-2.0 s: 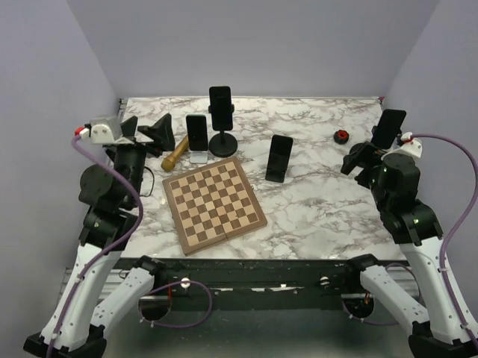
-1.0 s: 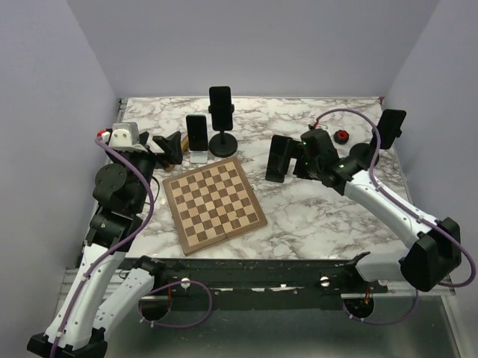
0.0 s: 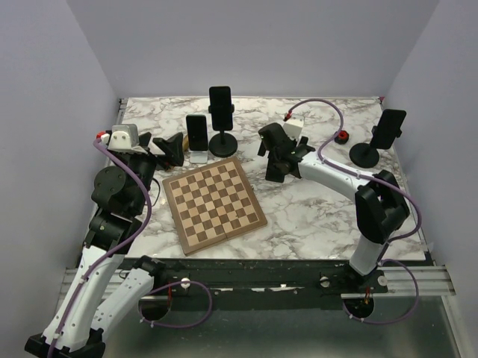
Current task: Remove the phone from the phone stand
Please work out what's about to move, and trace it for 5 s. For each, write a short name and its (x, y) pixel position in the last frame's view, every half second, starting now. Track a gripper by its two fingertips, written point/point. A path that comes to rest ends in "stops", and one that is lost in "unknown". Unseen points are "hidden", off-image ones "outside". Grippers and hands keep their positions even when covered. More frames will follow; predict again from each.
black phone: (279, 157) (279, 157) (279, 157) (281, 155) (296, 159) (300, 187) (296, 221) (291, 233) stops
robot's left gripper: (153, 132)/(182, 132) (153, 132)/(182, 132) (155, 132)/(183, 132) (157, 132)/(186, 132) (159, 132)/(187, 133) (163, 134)/(190, 135) (165, 136)/(192, 137) (166, 136)/(193, 137) (166, 136)/(194, 137) (168, 137)/(195, 137) (172, 138)/(199, 138)
robot's right gripper: (267, 148)/(290, 155) (270, 148)/(292, 155) (271, 148)/(290, 153) (273, 147)/(293, 150) (278, 144)/(299, 147) (289, 188)/(310, 187) (284, 221)/(305, 221) (277, 233)/(298, 234) (278, 233)/(299, 234) (276, 230)/(300, 232) (273, 212)/(298, 213)

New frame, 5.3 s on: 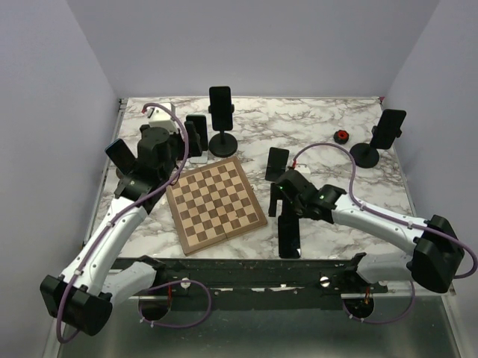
black phone with blue edge: (122, 157) (115, 152) (109, 148) (108, 148) (108, 148) (106, 150) (106, 150) (103, 147) (124, 149) (217, 187) (254, 208)
robot's left gripper: (170, 137)/(197, 135) (124, 160)/(148, 147) (109, 158)/(129, 143) (108, 159)/(127, 145) (108, 158)/(127, 144) (106, 162)/(124, 147) (107, 158)/(122, 146) (105, 159)/(120, 146) (120, 143)/(140, 132) (208, 174)/(226, 169) (247, 199)/(264, 195)
robot's right gripper: (270, 210)/(295, 211) (276, 200)/(300, 200) (278, 202)/(301, 200) (280, 202)/(302, 199) (278, 203)/(301, 200) (275, 203)/(299, 201) (273, 200)/(296, 199) (273, 200)/(296, 199) (275, 198)/(299, 197) (266, 204)/(288, 197) (261, 218)/(270, 213)

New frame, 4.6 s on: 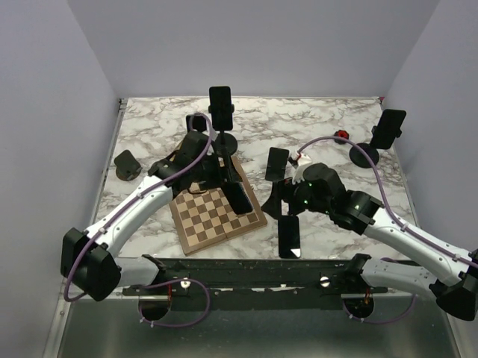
black phone with blue edge: (236, 195) (259, 212) (263, 213) (301, 228) (307, 235) (308, 236) (311, 236) stops
robot's left gripper: (223, 184)/(241, 179) (249, 200)/(266, 197) (251, 198)/(269, 195) (217, 161)/(238, 158) (206, 163)/(228, 163) (207, 165)/(228, 165) (209, 168)/(230, 167) (200, 169)/(221, 167) (179, 149)/(203, 146) (182, 128)/(203, 127) (184, 127)/(204, 126)
robot's right gripper: (263, 207)/(282, 199) (261, 220)/(269, 216) (266, 218)/(267, 218) (308, 233)/(309, 233) (307, 240)/(308, 240) (303, 241)/(311, 241) (303, 240)/(324, 242) (292, 220)/(316, 223) (283, 199)/(305, 199) (293, 197)/(315, 197) (299, 198)/(320, 198)

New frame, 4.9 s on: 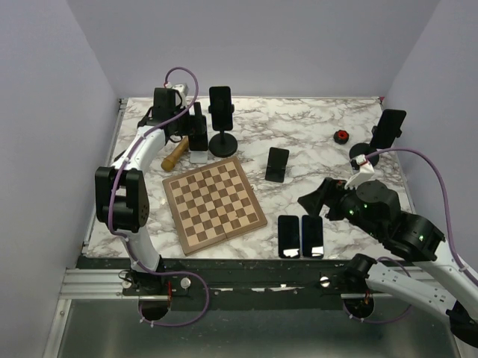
black phone with pale edge: (197, 133) (197, 133) (196, 132) (188, 129) (192, 152) (231, 209) (243, 208) (246, 211) (275, 221) (323, 236) (326, 237)
robot's left gripper: (183, 129)/(204, 128) (186, 120)/(207, 118) (189, 122)/(207, 120) (178, 114)/(198, 112) (171, 135)/(192, 130) (220, 195)/(234, 188) (235, 196)/(248, 190) (239, 197)/(252, 191) (231, 176)/(247, 171) (207, 161)/(226, 161) (204, 170)/(223, 172)
robot's right gripper: (300, 197)/(321, 198) (295, 199)/(316, 200) (296, 199)/(316, 200) (293, 200)/(314, 201) (280, 204)/(302, 203) (245, 211)/(261, 205) (247, 220)/(257, 215) (251, 213)/(252, 213) (279, 220)/(279, 220) (327, 237)/(327, 237) (329, 238)/(329, 238)

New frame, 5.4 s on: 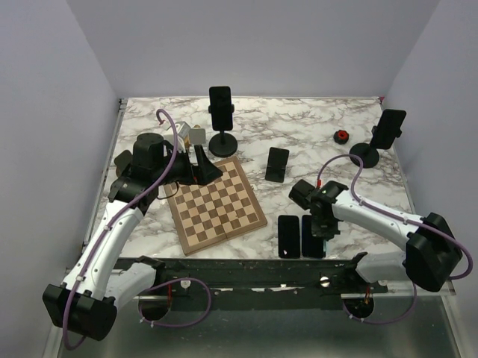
robot's left gripper: (203, 170)/(222, 172) (203, 171)/(222, 172) (203, 171)/(222, 173) (204, 171)/(222, 173) (205, 171)/(223, 174) (205, 172)/(223, 174) (204, 172)/(223, 174) (192, 168)/(213, 169) (175, 136)/(199, 136) (155, 139)/(182, 135) (156, 139)/(182, 135)
robot's right gripper: (326, 238)/(326, 238) (320, 239)/(320, 239) (316, 237)/(323, 238) (320, 238)/(332, 240) (320, 237)/(335, 240) (316, 237)/(339, 240) (309, 219)/(334, 225) (309, 158)/(336, 168) (259, 119)/(285, 121) (218, 110)/(243, 113) (211, 98)/(236, 100)

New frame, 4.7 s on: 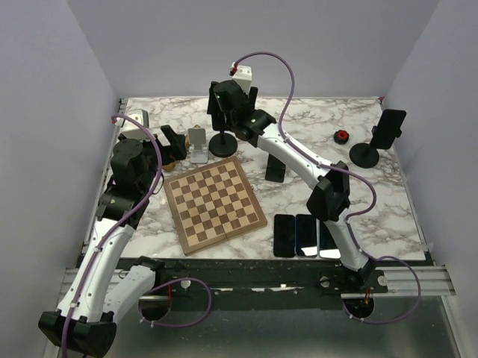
black phone: (221, 108) (221, 108) (221, 108) (221, 108) (224, 111) (243, 108) (247, 108) stops
black round-base phone stand: (223, 132) (223, 132) (223, 132) (223, 132) (224, 135) (240, 134) (242, 133) (242, 134) (241, 134) (241, 136) (241, 138)
robot's left gripper: (156, 139)/(182, 135) (156, 139)/(182, 135) (157, 140)/(183, 136) (158, 140)/(184, 136) (170, 141)/(195, 139) (203, 142)/(222, 140) (226, 129)/(236, 126) (233, 115)/(239, 113) (237, 114)/(241, 113) (236, 115)/(237, 115) (237, 117)/(238, 117)
robot's right gripper: (214, 102)/(240, 105) (209, 98)/(235, 100) (209, 98)/(233, 98) (213, 99)/(232, 98) (213, 103)/(232, 99) (231, 104)/(249, 99) (234, 106)/(251, 102) (235, 106)/(253, 102) (235, 106)/(252, 102) (235, 106)/(252, 100) (236, 108)/(248, 102)

